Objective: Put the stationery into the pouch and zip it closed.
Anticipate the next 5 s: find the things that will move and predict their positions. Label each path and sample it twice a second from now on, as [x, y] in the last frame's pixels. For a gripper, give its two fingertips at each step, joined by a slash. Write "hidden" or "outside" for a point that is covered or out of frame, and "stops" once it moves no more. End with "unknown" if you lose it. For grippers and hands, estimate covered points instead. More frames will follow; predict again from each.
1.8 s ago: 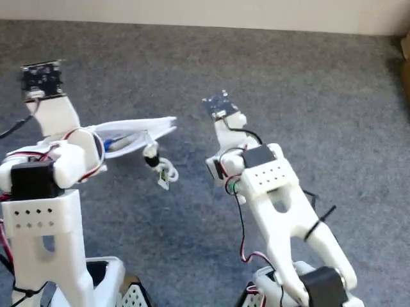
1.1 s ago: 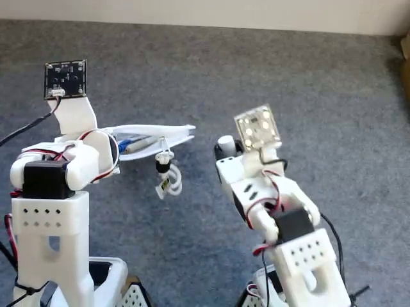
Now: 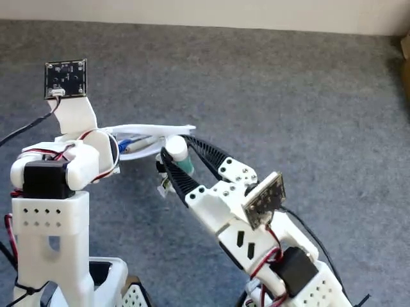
green and white glue stick: [180, 155] [164, 153] [139, 138] [143, 138] [143, 141] hidden hidden hidden hidden hidden hidden
right gripper: [163, 148]/[181, 135] [147, 149]/[161, 133] [121, 133]/[136, 119] [122, 135]/[136, 120] [125, 142]/[138, 125] [133, 146]/[147, 125] [146, 156]/[161, 134] [159, 168]/[175, 147] [159, 177]/[175, 158] [158, 187]/[175, 169] [158, 181]/[174, 166]

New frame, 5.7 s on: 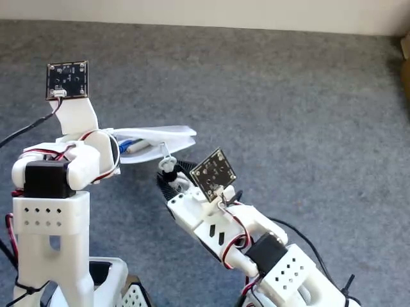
translucent white zipper pouch: [147, 143] [147, 143] [147, 143] [148, 144] [152, 147] [166, 147] [188, 147] [222, 171] [224, 177] [232, 171] [239, 169]
left gripper: [106, 141]/[110, 145] [106, 141]/[110, 145] [106, 141]/[110, 145] [106, 142]/[110, 145] [107, 143]/[110, 146] [130, 146]/[133, 152] [182, 160]/[188, 170] [212, 166]/[237, 191] [202, 159]/[229, 182] [191, 166]/[206, 196] [207, 177]/[217, 220]
right gripper: [158, 173]/[172, 161] [156, 173]/[169, 164] [156, 172]/[172, 160] [157, 176]/[169, 168] [170, 195]/[179, 187] [188, 218]/[196, 211] [190, 235]/[197, 224] [190, 235]/[198, 224] [199, 226]/[209, 214] [219, 209]/[233, 200] [229, 206]/[244, 196]

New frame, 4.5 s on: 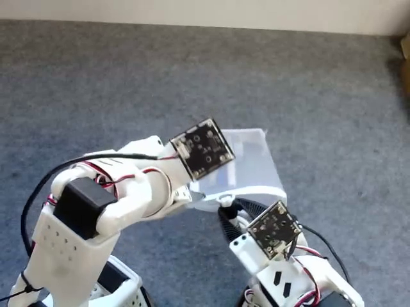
translucent white zipper pouch: [232, 171] [239, 169] [242, 165] [245, 159] [245, 151] [244, 146] [242, 143] [236, 141] [217, 135] [206, 134] [210, 153]
green and white glue stick: hidden [210, 149] [211, 149] [212, 148] [213, 146] [212, 144] [210, 142] [201, 140] hidden hidden hidden
left gripper: [191, 166]/[206, 196] [207, 177]/[217, 220] [219, 181]/[224, 207] [226, 180]/[228, 187] [221, 169]/[224, 174] [218, 163]/[221, 168] [217, 160]/[220, 165] [208, 155]/[211, 159] [185, 148]/[188, 152] [171, 147]/[175, 151] [177, 163]/[183, 181]
right gripper: [219, 209]/[233, 200] [229, 206]/[244, 196] [232, 206]/[247, 195] [237, 202]/[253, 191] [256, 183]/[271, 172] [271, 161]/[287, 155] [288, 150]/[305, 146] [302, 143]/[318, 140] [313, 147]/[323, 146] [320, 150]/[326, 151] [321, 149]/[332, 150]

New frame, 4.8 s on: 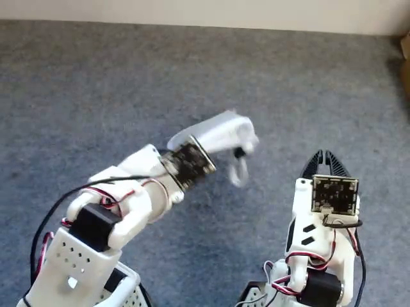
translucent white zipper pouch: [208, 140] [209, 165] [199, 163] [188, 157] [185, 158] [186, 166] stops
green and white glue stick: hidden [183, 144] [183, 133] [180, 125] [180, 125] [180, 130] stops
left gripper: [175, 152]/[179, 156] [175, 176]/[182, 206] [152, 180]/[161, 201] [126, 169]/[140, 188] [117, 171]/[135, 190] [106, 170]/[136, 184] [105, 182]/[134, 188] [114, 185]/[135, 191] [112, 189]/[128, 195] [108, 207]/[119, 210] [108, 207]/[119, 210]
right gripper: [320, 150]/[327, 150] [322, 149]/[336, 150] [322, 149]/[336, 150] [311, 147]/[324, 147] [310, 147]/[323, 146] [293, 147]/[298, 147] [265, 166]/[270, 166] [257, 177]/[263, 177] [258, 195]/[263, 193] [258, 216]/[263, 214] [258, 216]/[263, 214]

